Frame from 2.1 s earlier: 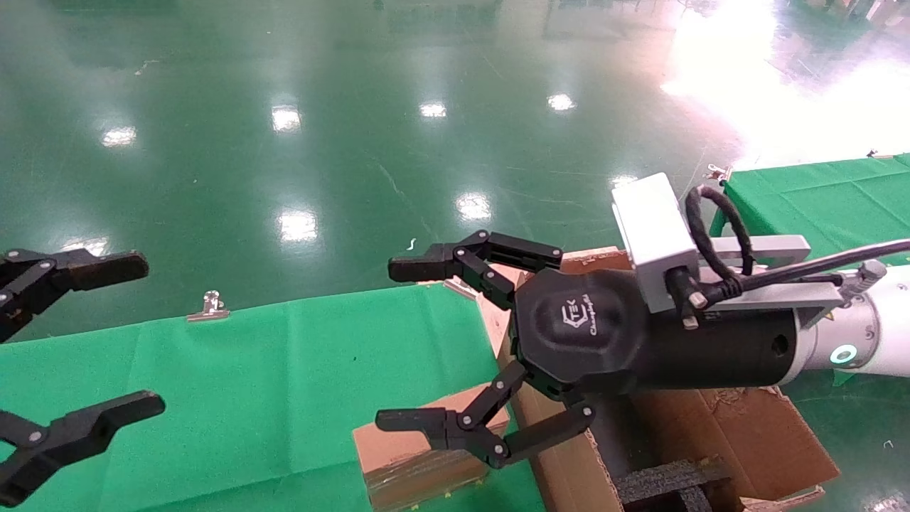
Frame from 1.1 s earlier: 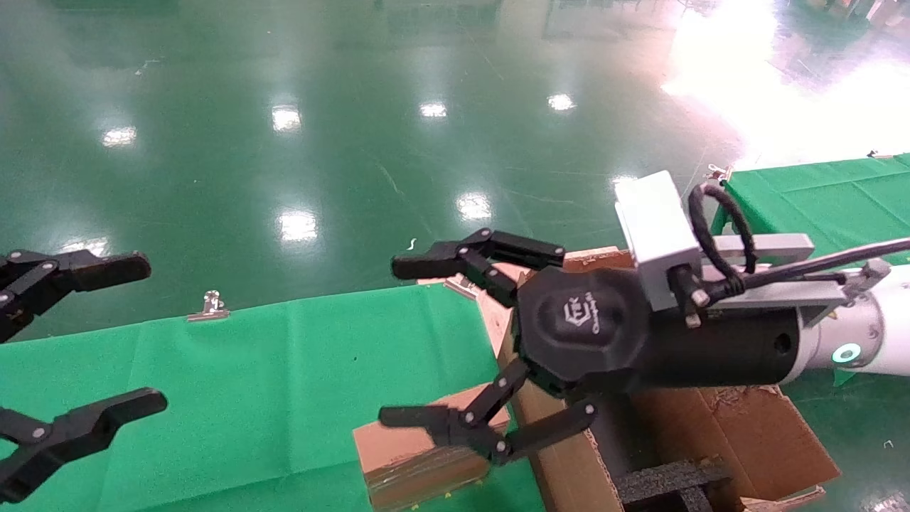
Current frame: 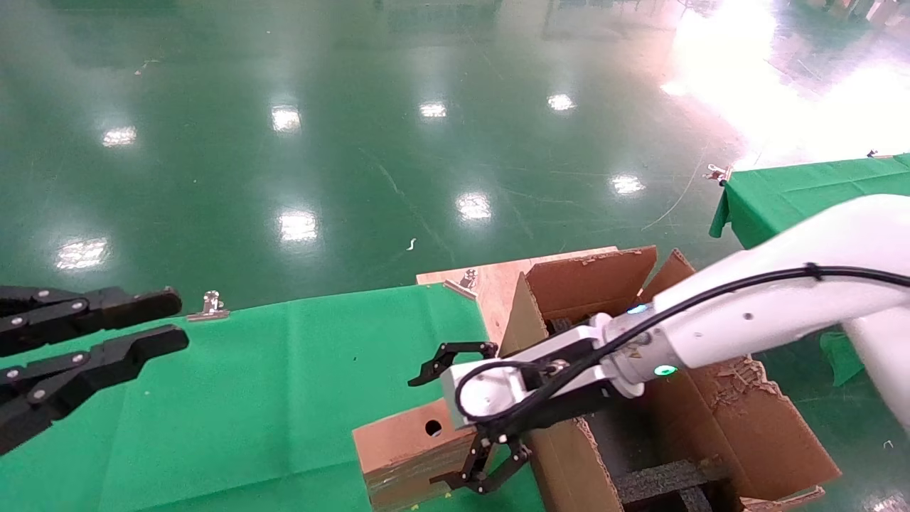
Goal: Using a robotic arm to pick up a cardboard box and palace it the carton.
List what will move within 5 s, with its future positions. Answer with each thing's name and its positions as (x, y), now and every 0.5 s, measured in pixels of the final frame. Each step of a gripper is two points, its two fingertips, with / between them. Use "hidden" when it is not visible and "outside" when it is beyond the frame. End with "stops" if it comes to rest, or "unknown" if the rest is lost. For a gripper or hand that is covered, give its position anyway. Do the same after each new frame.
small brown cardboard box: (431, 451) (431, 451) (431, 451) (429, 446) (424, 434) (408, 354) (428, 269) (564, 245) (680, 296) (701, 314) (710, 328)
robot's left gripper: (107, 344)/(100, 307) (107, 329)/(105, 319) (107, 331)/(104, 317) (105, 352)/(95, 300) (91, 383)/(75, 281) (81, 399)/(62, 274) stops
robot's right gripper: (439, 468)/(420, 393) (458, 458)/(431, 393) (457, 454)/(430, 392) (451, 449)/(431, 402) (442, 433)/(432, 409) (444, 345)/(438, 330) (475, 265)/(469, 249) (598, 247)/(594, 232) (712, 293)/(709, 279) (722, 311)/(721, 298) (713, 309)/(718, 300)

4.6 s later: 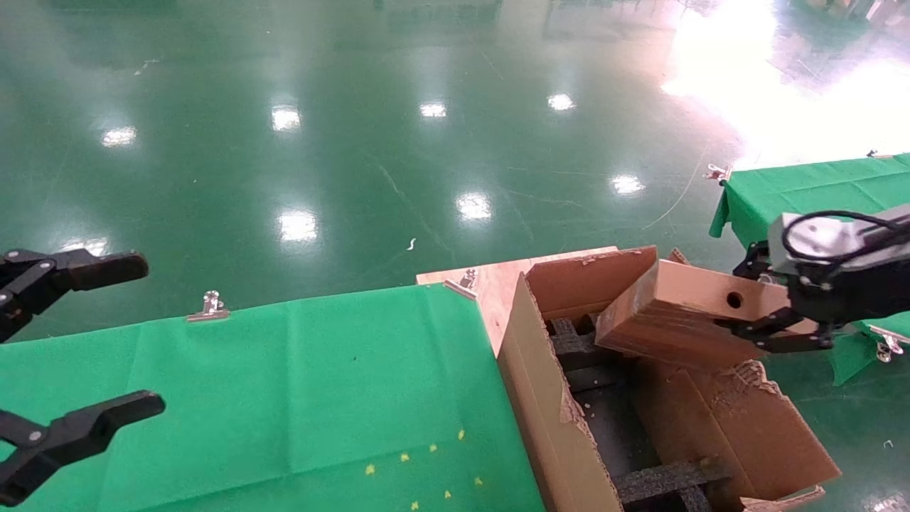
small brown cardboard box: (702, 317) (712, 331) (721, 345) (727, 358) (718, 370) (701, 378) (687, 383) (681, 388) (675, 392) (673, 394) (672, 403)
robot's right gripper: (718, 309)/(719, 297) (712, 310)/(718, 302) (718, 318)/(724, 311) (737, 343)/(745, 338) (724, 352)/(733, 349) (703, 361)/(712, 358) (684, 372)/(693, 369) (673, 382)/(681, 380) (667, 387)/(675, 385) (666, 386)/(678, 383) (664, 376)/(690, 368)

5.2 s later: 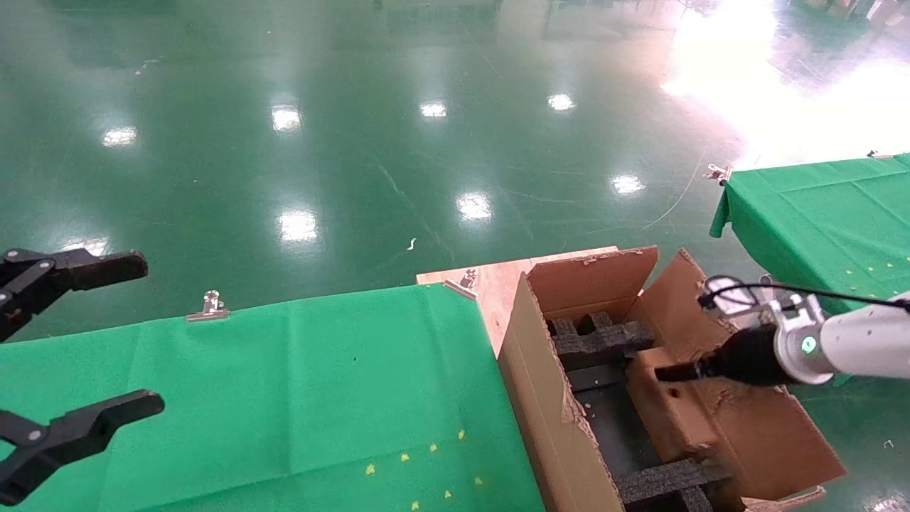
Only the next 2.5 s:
robot's right gripper: (661, 357)/(693, 348) (608, 277)/(646, 255) (531, 273)/(564, 235) (505, 282)/(535, 241) (451, 306)/(476, 253) (409, 333)/(429, 263)

